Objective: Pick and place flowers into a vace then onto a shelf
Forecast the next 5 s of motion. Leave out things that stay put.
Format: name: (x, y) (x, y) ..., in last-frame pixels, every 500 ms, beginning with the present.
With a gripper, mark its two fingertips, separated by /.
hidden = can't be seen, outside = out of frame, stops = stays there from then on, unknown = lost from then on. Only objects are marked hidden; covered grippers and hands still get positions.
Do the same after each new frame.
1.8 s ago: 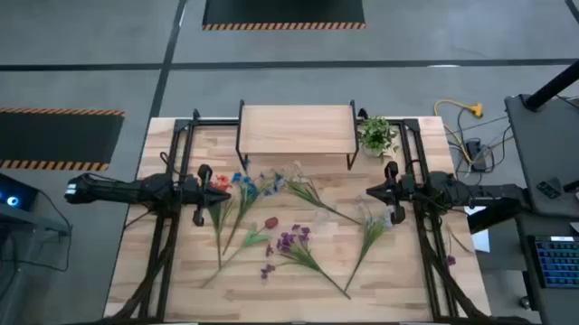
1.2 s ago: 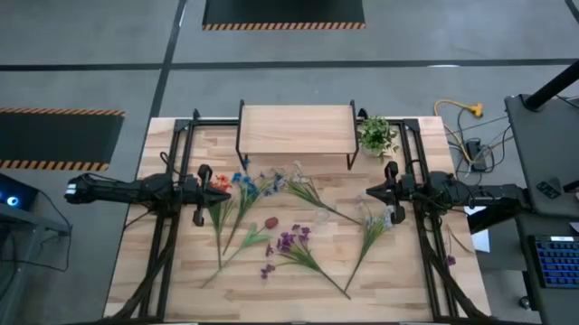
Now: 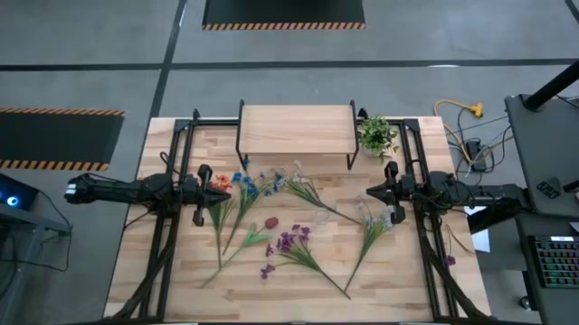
robot's left gripper: (231, 196)/(231, 196) (231, 196)/(231, 196) (231, 196)/(231, 196) (231, 196)/(231, 196) (231, 194)/(231, 194) (231, 188)/(231, 188) (231, 188)/(231, 188) (230, 188)/(230, 188) (222, 181)/(222, 181) stops
robot's right gripper: (366, 192)/(366, 191) (366, 192)/(366, 191) (366, 192)/(366, 191) (366, 192)/(366, 191) (366, 191)/(366, 190) (379, 176)/(378, 173) (373, 181)/(371, 169) (353, 181)/(354, 173) (354, 185)/(359, 181) (350, 205)/(360, 203) (361, 237)/(374, 234)

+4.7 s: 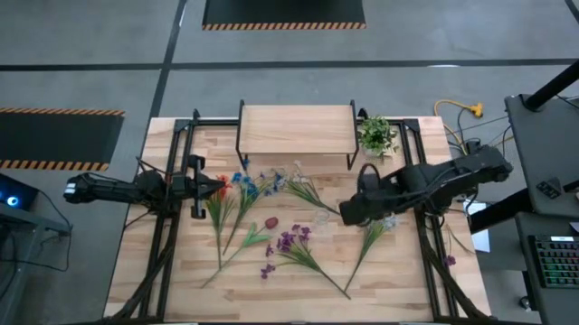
pale blue flower bunch: (373, 235) (373, 235) (373, 235) (373, 235) (373, 235) (373, 235) (373, 234) (372, 233) (371, 232) (366, 219) (355, 193)
robot's right gripper: (354, 217)/(365, 215) (365, 243)/(378, 240) (363, 247)/(376, 246) (364, 250)/(375, 251) (358, 250)/(368, 252) (358, 251)/(368, 253) (358, 252)/(368, 253) (364, 256)/(368, 256) (373, 255)/(374, 255) (368, 237)/(369, 237) (360, 209)/(360, 209)

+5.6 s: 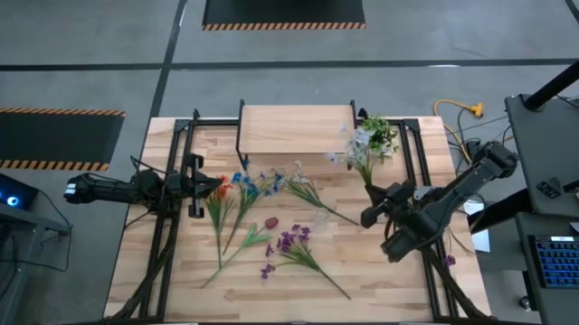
pale blue flower bunch: (364, 168) (367, 161) (351, 176) (351, 193) (355, 200) (350, 201) (342, 201) (325, 195) (316, 191) (312, 190) (306, 191)
robot's left gripper: (223, 181)/(223, 181) (215, 175)/(215, 175) (212, 174)/(212, 174) (222, 180)/(222, 180) (232, 188)/(232, 188) (234, 192)/(234, 192) (227, 190)/(227, 190) stops
robot's right gripper: (366, 185)/(367, 185) (379, 170)/(379, 170) (364, 185)/(364, 185) (356, 202)/(356, 201) (354, 202)/(354, 201) (344, 200)/(344, 200) (340, 200)/(340, 200) (322, 198)/(323, 197) (319, 196)/(319, 196) (313, 201)/(313, 200) (312, 202)/(312, 201)

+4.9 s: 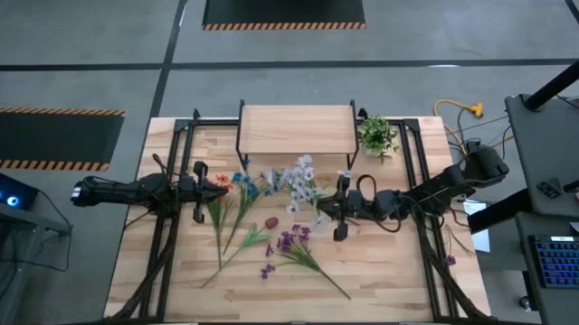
pale blue flower bunch: (307, 190) (302, 192) (302, 193) (303, 194) (303, 195) (304, 200) stops
robot's right gripper: (312, 201)/(312, 201) (311, 204)/(311, 203) (309, 207)/(309, 207) (310, 207)/(310, 207) (313, 209)/(313, 206) (313, 212)/(314, 203) (323, 213)/(323, 202) (340, 235)/(337, 220) (334, 260)/(332, 245) (328, 273)/(330, 259) (322, 278)/(326, 265)

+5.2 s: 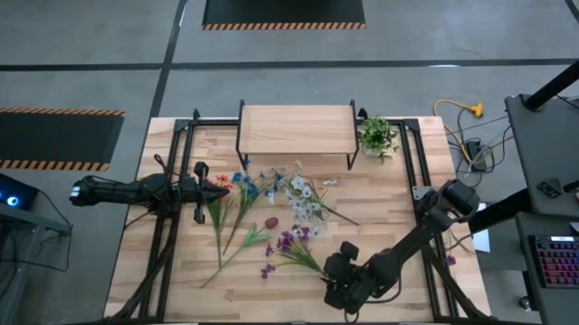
purple flower bunch: (299, 255) (299, 255) (299, 255) (299, 256) (299, 267) (298, 256) (316, 238) (352, 209) (354, 203) (346, 214) (351, 241)
robot's right gripper: (321, 278)/(325, 265) (320, 278)/(324, 266) (320, 276)/(323, 267) (320, 274)/(321, 270) (322, 274)/(322, 274) (321, 264)/(321, 264) (338, 245)/(338, 245) (367, 219)/(367, 219) (373, 211)/(374, 211) (371, 219)/(371, 219) (367, 257)/(367, 257)

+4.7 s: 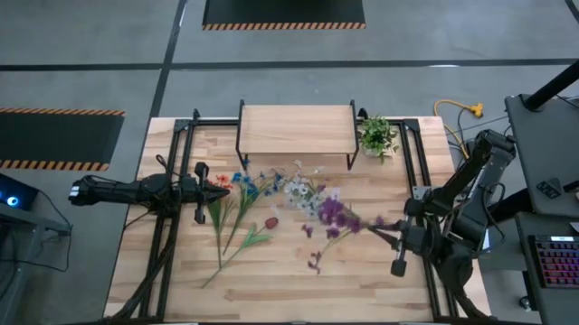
purple flower bunch: (341, 223) (357, 253) (376, 229) (362, 206) (323, 195) (312, 198) stops
robot's right gripper: (370, 227)/(370, 227) (369, 260)/(369, 260) (369, 218)/(369, 218) (353, 201)/(353, 201) (324, 202)/(324, 202) (319, 206)/(319, 206) (318, 208)/(318, 208) (320, 210)/(320, 210) (319, 211)/(319, 211) (319, 214)/(320, 209) (319, 218)/(320, 205)

